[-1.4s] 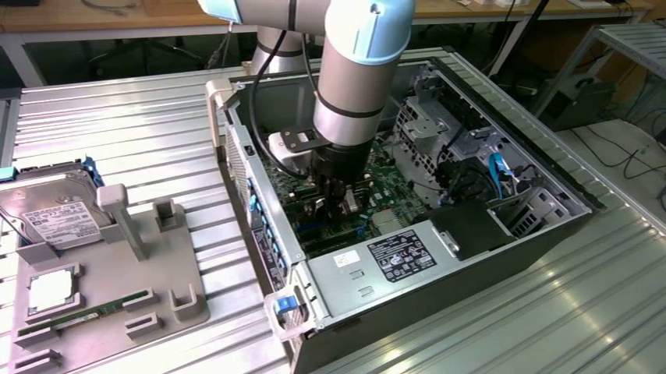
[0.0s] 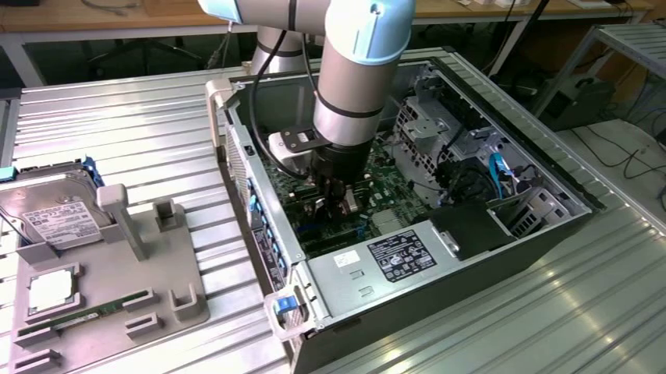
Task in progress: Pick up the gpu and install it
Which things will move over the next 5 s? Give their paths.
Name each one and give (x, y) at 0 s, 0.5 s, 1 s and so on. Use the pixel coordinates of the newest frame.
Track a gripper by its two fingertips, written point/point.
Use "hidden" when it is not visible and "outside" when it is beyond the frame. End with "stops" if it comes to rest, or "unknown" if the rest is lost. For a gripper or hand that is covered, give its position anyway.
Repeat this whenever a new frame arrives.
gripper: (322, 212)/(327, 221) (322, 210)/(327, 220) (322, 208)/(328, 221) (322, 204)/(329, 217) (324, 198)/(331, 212) (326, 192)/(333, 205) (327, 187)/(334, 200) (328, 187)/(334, 199) (331, 193)/(331, 193) stops

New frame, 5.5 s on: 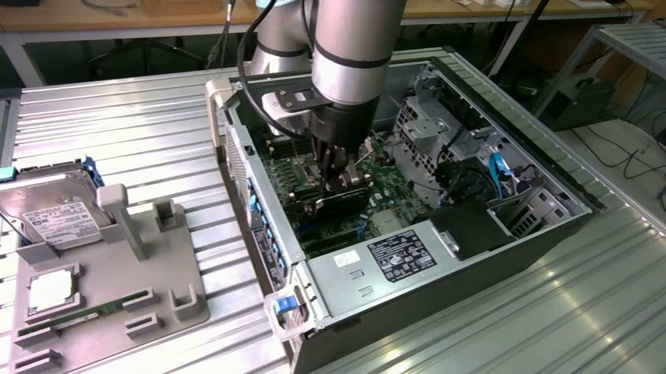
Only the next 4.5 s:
gripper: (326, 194)/(326, 194) (322, 195)/(322, 195) (317, 197)/(317, 197) (316, 199)/(316, 199) (316, 201)/(316, 201) (315, 204)/(315, 204) (315, 205)/(315, 205) (316, 200)/(316, 201) (318, 191)/(319, 191) (321, 183)/(321, 184)

